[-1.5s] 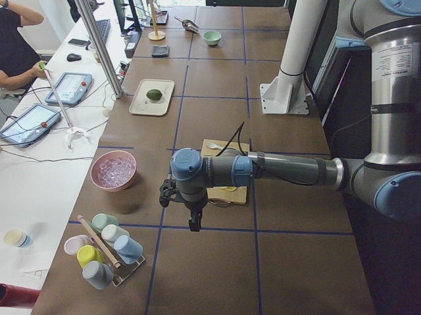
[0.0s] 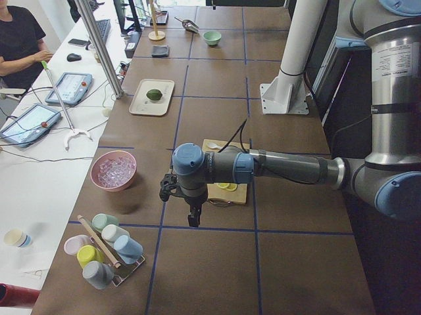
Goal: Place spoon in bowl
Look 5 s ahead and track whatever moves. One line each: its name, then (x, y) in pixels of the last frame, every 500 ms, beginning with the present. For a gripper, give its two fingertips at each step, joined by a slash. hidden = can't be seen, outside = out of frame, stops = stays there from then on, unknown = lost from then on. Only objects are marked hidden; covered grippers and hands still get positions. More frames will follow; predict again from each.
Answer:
green bowl: (212, 38) (212, 38) (212, 38) (212, 38) (212, 39) (210, 43) (209, 56) (210, 76) (210, 85) (210, 91) (210, 92)
robot's left gripper: (197, 223)/(202, 200) (195, 222)/(201, 199) (195, 221)/(201, 199) (195, 220)/(201, 198) (194, 217)/(200, 195) (195, 214)/(201, 191) (196, 215)/(202, 192) (196, 214)/(203, 192) (196, 214)/(203, 192) (196, 213)/(203, 191) (198, 201)/(206, 181)
robot's right gripper: (216, 10)/(215, 5) (216, 17)/(214, 12) (214, 29)/(212, 25) (213, 36)/(212, 32) (213, 38)/(213, 36) (212, 38)/(212, 38) (211, 54)/(211, 54) (213, 76)/(213, 76) (214, 86)/(214, 85) (214, 88)/(215, 88) (212, 85)/(214, 82)

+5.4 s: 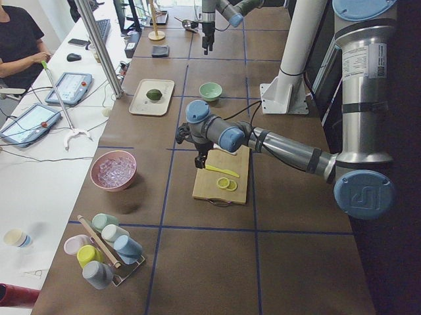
white spoon: (221, 148) (221, 148) (221, 148) (221, 148) (221, 148) (222, 147) (221, 131) (219, 110) (218, 93) (219, 90) (219, 89)
robot's left gripper: (204, 167)/(212, 150) (213, 151)/(220, 138) (217, 152)/(224, 141) (219, 154)/(226, 144) (220, 152)/(224, 146) (221, 149)/(223, 147) (222, 145)/(223, 143) (220, 116)/(222, 114) (217, 92)/(217, 90) (218, 88)/(219, 86) (216, 90)/(218, 83)
robot's right gripper: (208, 57)/(212, 53) (208, 37)/(210, 33) (209, 33)/(211, 28) stops

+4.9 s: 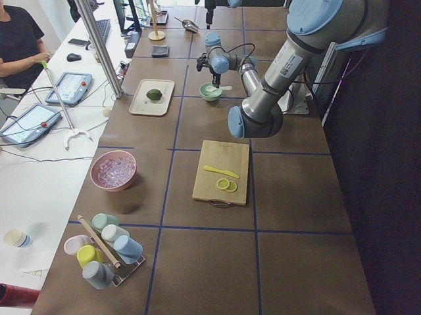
robot's left gripper: (218, 89)/(219, 84) (210, 95)/(212, 84) (203, 123)/(209, 111) (193, 167)/(202, 153) (192, 217)/(200, 198) (201, 224)/(206, 200) (204, 224)/(206, 200) (204, 227)/(206, 203) (202, 226)/(205, 203) (202, 231)/(206, 207) (206, 235)/(210, 211)
robot's right gripper: (210, 30)/(212, 26) (210, 30)/(212, 25) (211, 22)/(211, 17) (212, 16)/(212, 11) (216, 9)/(214, 4) (218, 9)/(217, 4) (218, 9)/(217, 4) (218, 9)/(217, 4) (217, 10)/(216, 4) stops

